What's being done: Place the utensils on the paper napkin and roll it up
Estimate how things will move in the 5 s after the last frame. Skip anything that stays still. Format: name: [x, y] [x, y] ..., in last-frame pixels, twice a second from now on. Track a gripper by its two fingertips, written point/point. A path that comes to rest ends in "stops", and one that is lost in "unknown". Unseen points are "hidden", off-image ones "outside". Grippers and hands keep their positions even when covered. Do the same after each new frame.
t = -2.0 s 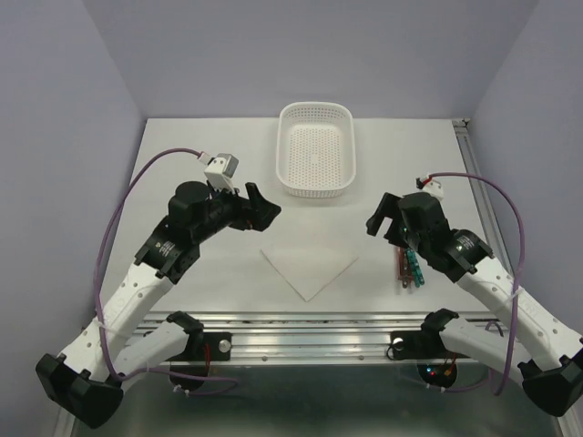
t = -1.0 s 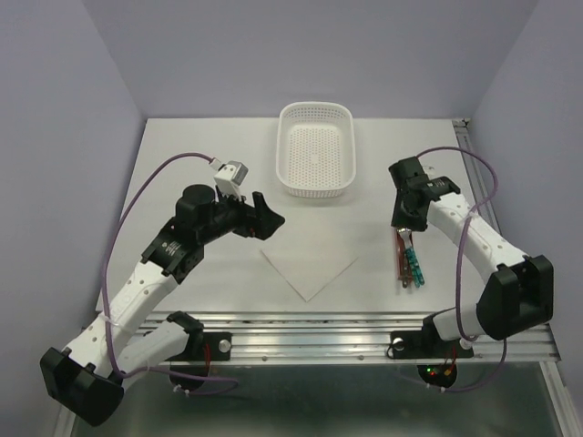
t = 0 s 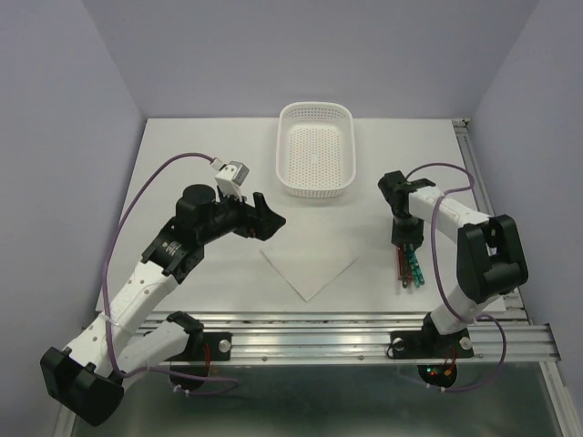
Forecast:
fork with green handle: [410, 253] [409, 252] [406, 251] [405, 243] [361, 238] [316, 233] [311, 234] [312, 236] stops
robot's left gripper: [261, 211]/[285, 219] [261, 212]/[285, 219] [261, 212]/[285, 219] [260, 211]/[284, 218] [249, 207]/[276, 211] [241, 206]/[269, 208] [241, 206]/[269, 207] [241, 206]/[269, 207] [241, 206]/[269, 208] [242, 206]/[270, 208] [248, 195]/[276, 190]
robot's right gripper: [406, 248]/[415, 249] [408, 249]/[412, 249] [409, 248]/[411, 248] [407, 237]/[409, 237] [362, 225]/[363, 225] [316, 227]/[317, 228] [311, 229]/[313, 229] [313, 233]/[315, 233] [313, 233]/[315, 233] [312, 236]/[321, 236] [329, 212]/[345, 212]

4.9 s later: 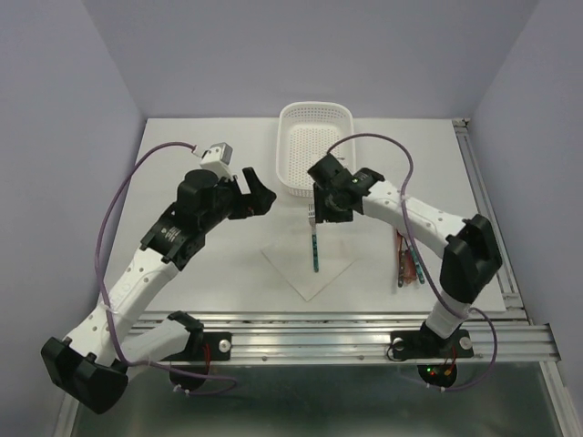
spoon with green handle: [412, 251] [412, 251] [412, 251] [412, 251] [412, 249] [412, 245] [398, 222] [322, 234] [304, 238] stops
robot's left gripper: [247, 197]/[274, 195] [250, 212]/[276, 211] [250, 210]/[275, 212] [255, 211]/[279, 213] [259, 207]/[282, 209] [260, 207]/[283, 209] [253, 202]/[278, 201] [235, 199]/[262, 194] stops
robot's right gripper: [322, 220]/[336, 219] [408, 216]/[422, 221] [409, 235]/[421, 239] [405, 245]/[417, 249] [409, 248]/[414, 250] [413, 247]/[413, 247] [410, 226]/[410, 226] [313, 230]/[314, 230] [304, 235]/[305, 235] [307, 232]/[308, 232] [310, 237]/[311, 237]

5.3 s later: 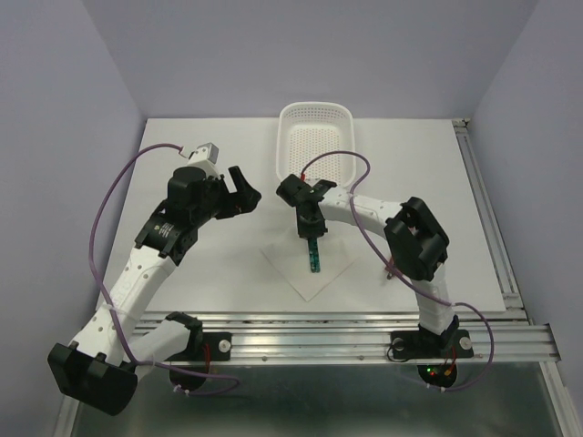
knife with dark handle: [404, 249] [404, 249] [404, 249] [404, 249] [404, 249] [404, 249] [405, 244] [390, 234] [322, 231] [313, 237] [312, 238]
robot's left gripper: [233, 199]/[259, 194] [233, 199]/[260, 195] [238, 202]/[264, 199] [239, 204]/[265, 202] [239, 206]/[264, 203] [238, 206]/[263, 203] [237, 206]/[263, 203] [237, 205]/[262, 202] [239, 209]/[263, 204] [236, 211]/[260, 206] [235, 212]/[259, 207]
robot's right gripper: [309, 237]/[313, 236] [319, 228]/[324, 228] [390, 227]/[397, 230] [398, 239]/[403, 243] [401, 246]/[406, 251] [402, 252]/[407, 255] [406, 246]/[408, 248] [398, 229]/[400, 230] [321, 229]/[323, 229] [309, 234]/[311, 234] [308, 237]/[310, 237]

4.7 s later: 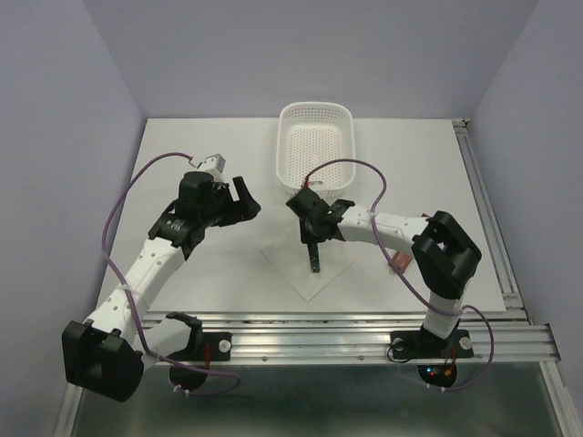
robot's left gripper: [235, 212]/[259, 207] [235, 215]/[259, 210] [237, 222]/[260, 217] [241, 234]/[263, 227] [245, 237]/[265, 230] [252, 246]/[271, 240] [258, 246]/[273, 242] [249, 239]/[267, 234] [241, 228]/[261, 222] stops
robot's right gripper: [307, 236]/[309, 236] [309, 237]/[311, 237] [310, 239]/[313, 239] [310, 239]/[313, 239] [312, 239]/[318, 239] [338, 248]/[346, 249] [340, 251]/[357, 259] [323, 258]/[343, 257] [295, 313]/[309, 296] [291, 307]/[303, 294] [308, 292]/[320, 283]

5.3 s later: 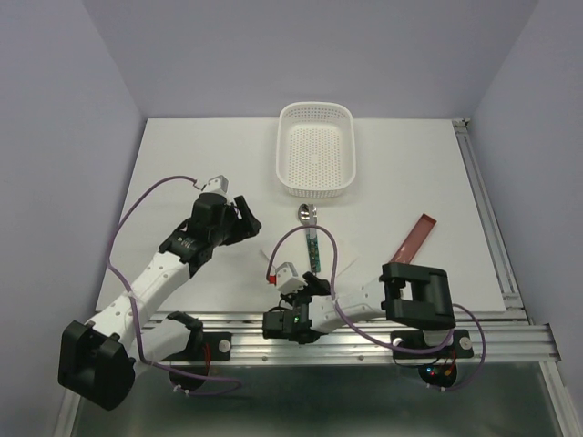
robot's left gripper: [240, 230]/[260, 224] [249, 241]/[266, 236] [268, 254]/[277, 253] [280, 260]/[284, 260] [296, 268]/[298, 268] [302, 273]/[303, 273] [312, 262]/[312, 262] stops
robot's right gripper: [314, 288]/[325, 279] [315, 275]/[323, 270] [315, 271]/[323, 267] [318, 269]/[326, 265] [316, 268]/[324, 265] [318, 269]/[326, 266] [316, 265]/[329, 264] [325, 254]/[346, 269] [329, 260]/[349, 277] [328, 251]/[345, 270] [327, 248]/[345, 264]

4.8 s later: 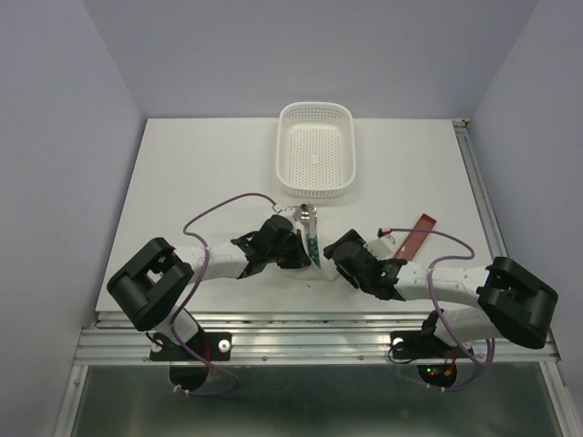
robot's right gripper: [327, 248]/[344, 266] [324, 251]/[342, 261] [316, 258]/[333, 263] [318, 264]/[333, 266] [317, 265]/[329, 265] [317, 265]/[328, 265] [320, 264]/[333, 265] [323, 261]/[333, 262] [326, 254]/[326, 254] [317, 253]/[317, 253] [311, 254]/[311, 254]

